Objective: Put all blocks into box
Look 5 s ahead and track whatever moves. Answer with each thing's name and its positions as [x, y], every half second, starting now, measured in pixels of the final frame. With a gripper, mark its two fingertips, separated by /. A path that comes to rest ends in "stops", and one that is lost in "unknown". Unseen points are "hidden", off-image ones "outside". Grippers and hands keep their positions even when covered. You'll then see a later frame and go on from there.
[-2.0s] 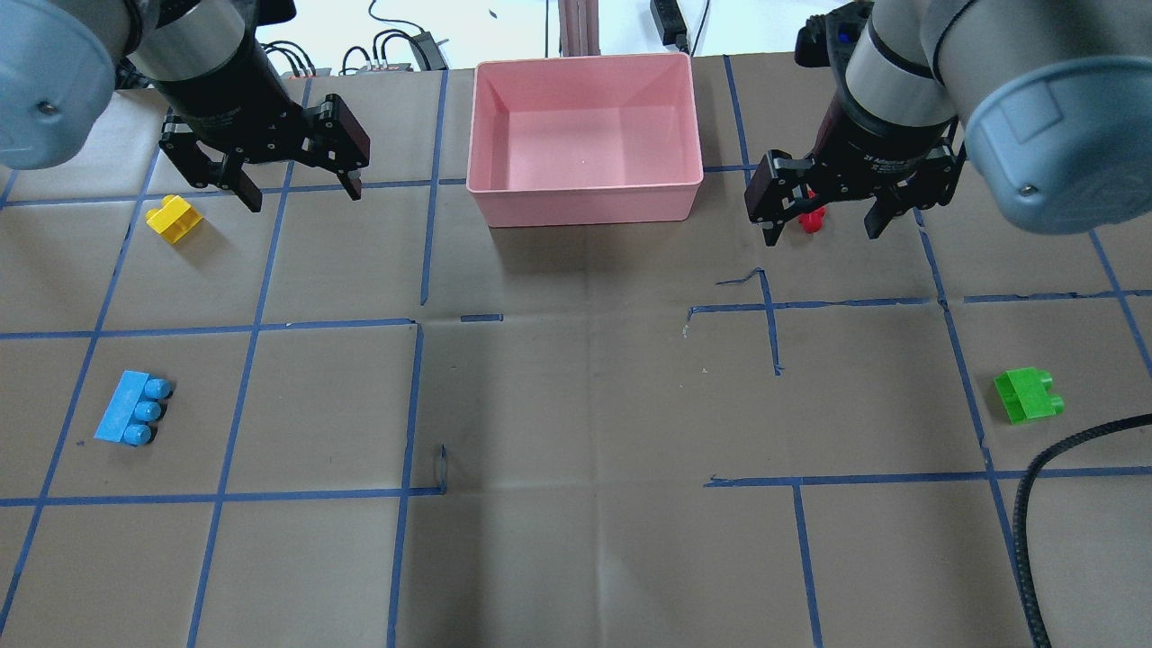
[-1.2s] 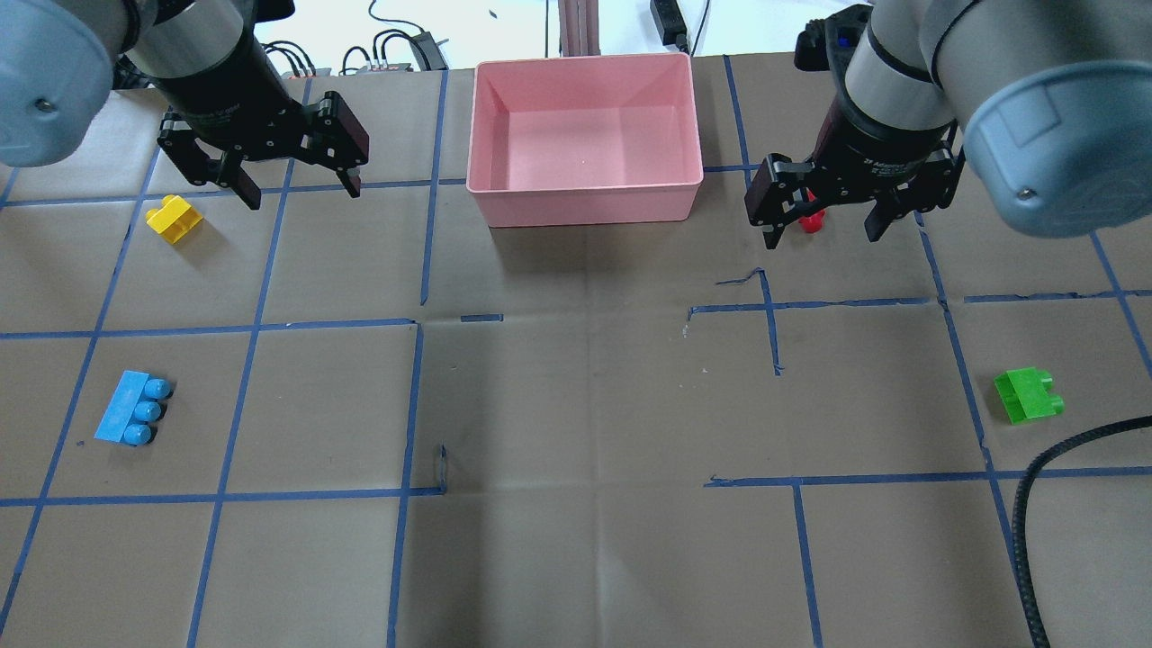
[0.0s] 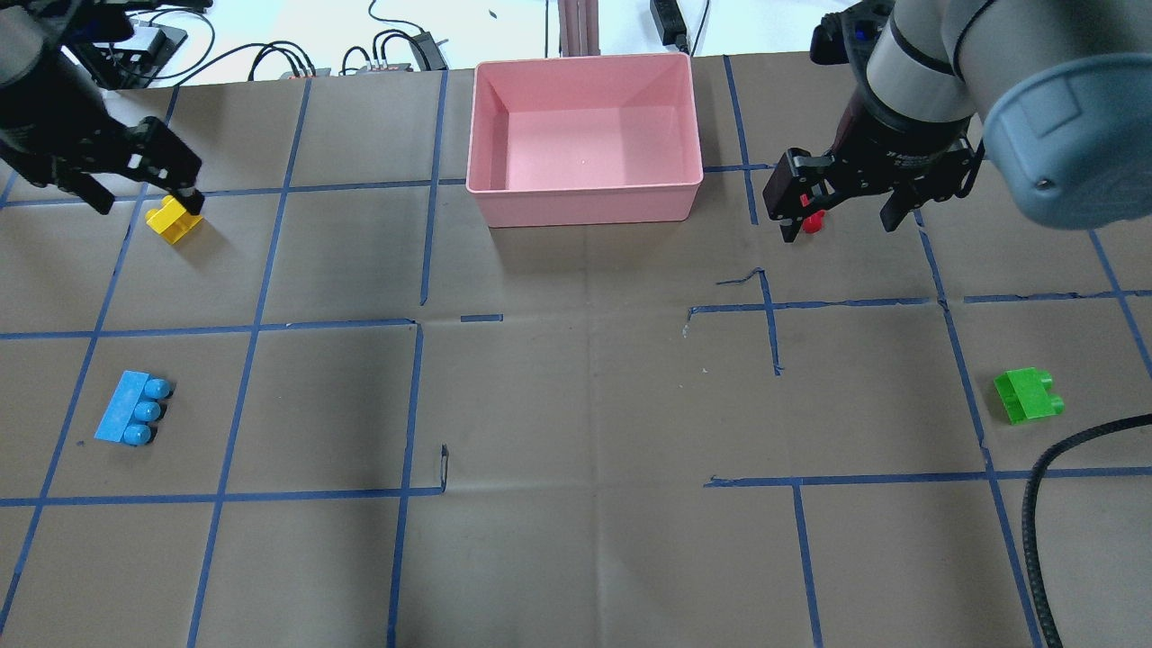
blue block: [133, 409] [133, 409] [133, 409] [133, 409] [133, 409] [133, 409] [133, 409] [132, 409] [130, 409] [89, 343] [58, 259]
robot's left gripper: [114, 208]/[197, 208] outside/[25, 274] outside [1, 355]/[65, 368] [66, 370]/[124, 377] [100, 382]/[154, 388] [114, 390]/[166, 396] [118, 393]/[167, 399] [128, 395]/[162, 399] [86, 355]/[122, 360] [55, 244]/[94, 247]
robot's right gripper: [792, 235]/[883, 226] [935, 213]/[1023, 198] [1043, 253]/[1130, 241] [1052, 331]/[1134, 331] [1024, 366]/[1100, 368] [1001, 383]/[1071, 385] [998, 393]/[1068, 395] [1002, 399]/[1072, 400] [997, 403]/[1065, 405] [998, 406]/[1063, 405] [1013, 408]/[1059, 406]

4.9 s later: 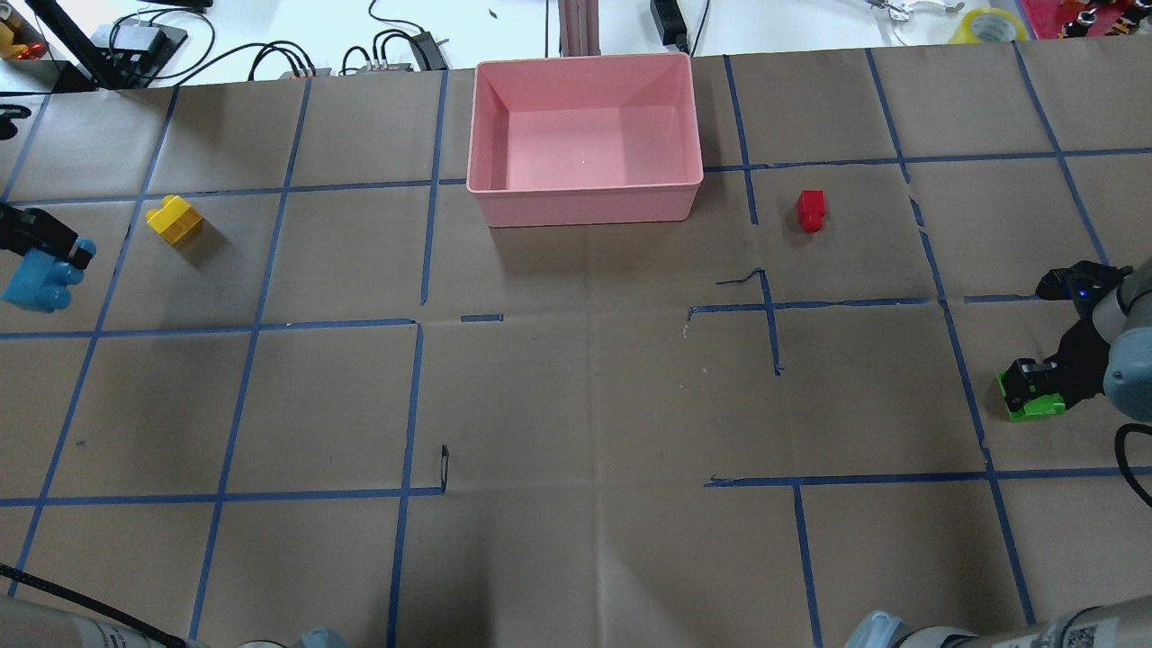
blue block: [47, 274] [159, 166] [317, 72] [470, 77] [541, 120] [530, 144] [526, 155] stops
green block: [1031, 392] [1069, 368] [1114, 321] [1088, 237] [988, 184] [910, 164] [831, 133] [735, 99] [634, 91] [603, 156] [599, 171]
robot's left gripper: [51, 258]/[90, 262] [146, 146]/[187, 142] [304, 66]/[346, 54] [462, 73]/[502, 57] [526, 118]/[563, 105] [512, 113]/[557, 98] [437, 59]/[499, 35] [293, 47]/[357, 28] [140, 79]/[201, 76] [32, 121]/[73, 145] [60, 145]/[95, 171]
robot's right gripper: [1011, 408]/[1057, 407] [1042, 389]/[1092, 387] [1091, 338]/[1146, 336] [1069, 249]/[1126, 249] [945, 187]/[999, 187] [865, 165]/[917, 169] [815, 146]/[865, 151] [704, 100]/[750, 109] [600, 91]/[642, 104] [578, 79]/[639, 98] [640, 84]/[706, 92]

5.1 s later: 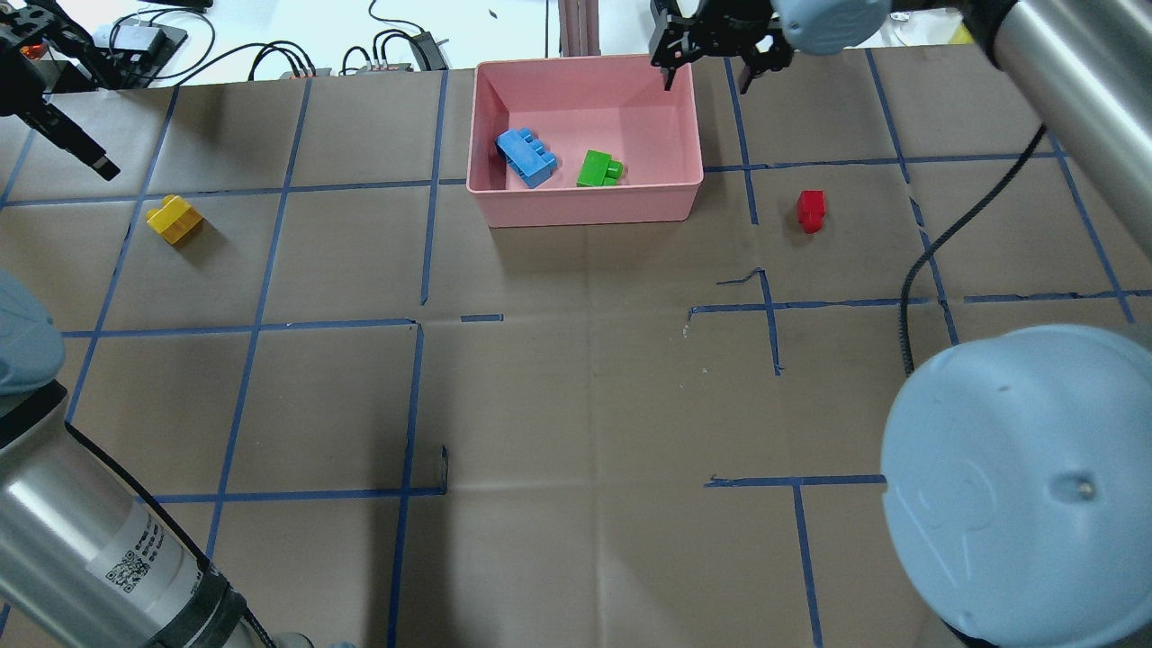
yellow block: [173, 220] [173, 220] [173, 220] [175, 222] [173, 218] [166, 210] [134, 140] [194, 88] [348, 75] [468, 89] [535, 120]
red block: [812, 211] [812, 211] [812, 211] [812, 211] [812, 211] [812, 211] [817, 209] [834, 184] [845, 168] [844, 163] [827, 168]
robot's left gripper: [75, 149]/[111, 175] [123, 169]/[162, 196] [161, 195]/[196, 219] [160, 212]/[194, 234] [162, 215]/[191, 234] [156, 206]/[179, 221] [118, 136]/[145, 154] [172, 81]/[204, 95] [334, 67]/[373, 67] [471, 101]/[511, 92] [510, 128]/[548, 117]
robot's right gripper: [673, 88]/[741, 92] [793, 120]/[865, 116] [796, 166]/[861, 165] [777, 198]/[838, 199] [778, 207]/[837, 209] [786, 208]/[836, 209] [800, 211]/[822, 212] [816, 189]/[840, 189] [843, 170]/[870, 169] [821, 165]/[848, 164] [807, 169]/[834, 169]

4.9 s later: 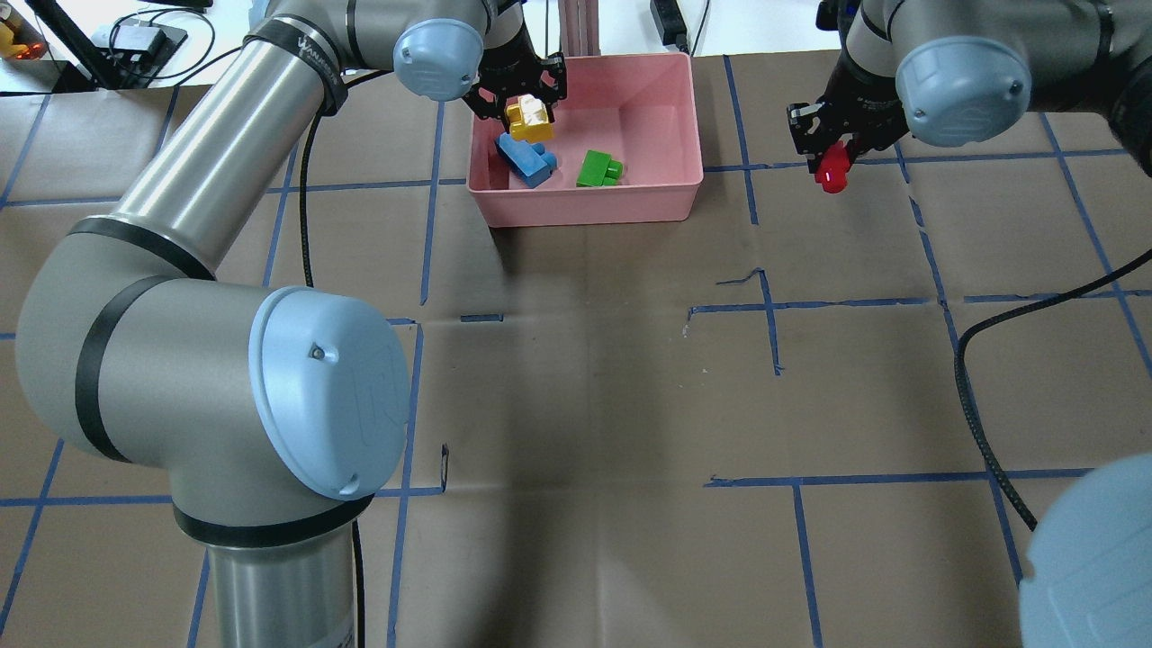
yellow block: [529, 119] [575, 129] stops
red block: [833, 167] [784, 169] [719, 162] [655, 153] [608, 125] [573, 110] [560, 105] [550, 177] [549, 191] stops
robot's left gripper: [509, 127]/[546, 117] [497, 113]/[555, 93] [433, 102]/[500, 86] [334, 142]/[412, 134] [287, 192]/[376, 188] [280, 200]/[370, 196] [276, 201]/[366, 200] stops
robot's right gripper: [811, 170]/[838, 169] [765, 170]/[792, 172] [705, 159]/[731, 165] [637, 157]/[663, 166] [593, 119]/[617, 128] [561, 113]/[584, 121] [553, 106]/[598, 121] [549, 102]/[609, 122] [564, 98]/[628, 117] [621, 143]/[700, 153] [730, 245]/[823, 247]

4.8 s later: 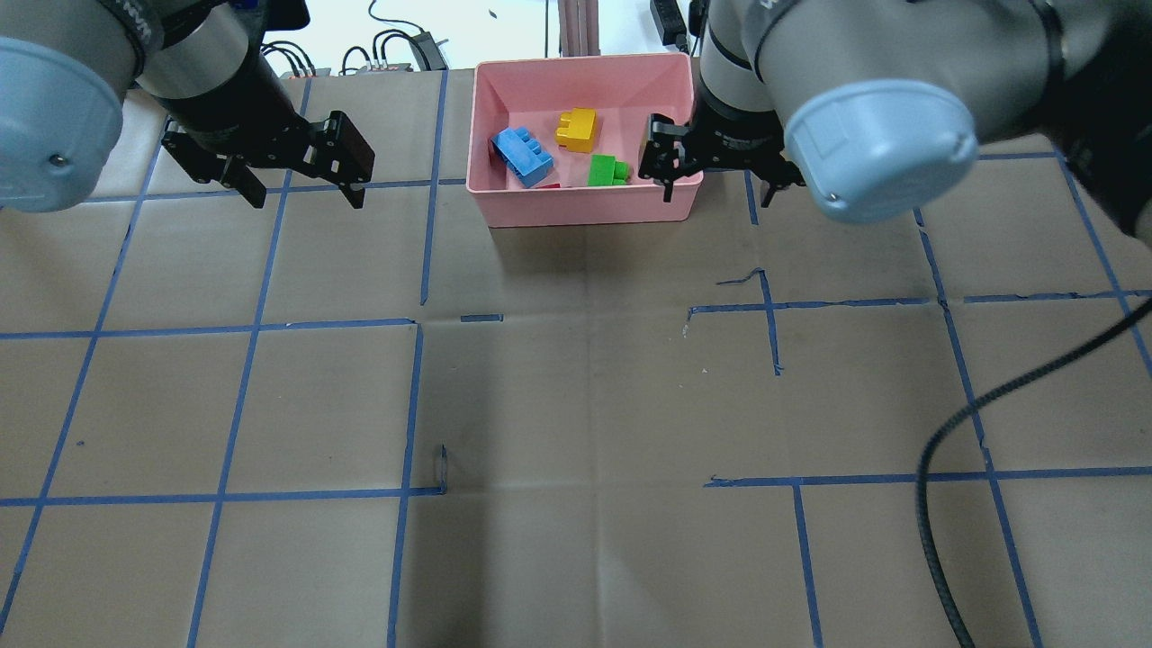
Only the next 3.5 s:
robot's right gripper: [675, 197]/[762, 202] [780, 274]/[879, 276] [820, 280]/[931, 284] [821, 228]/[934, 231] [808, 258]/[915, 260] stops

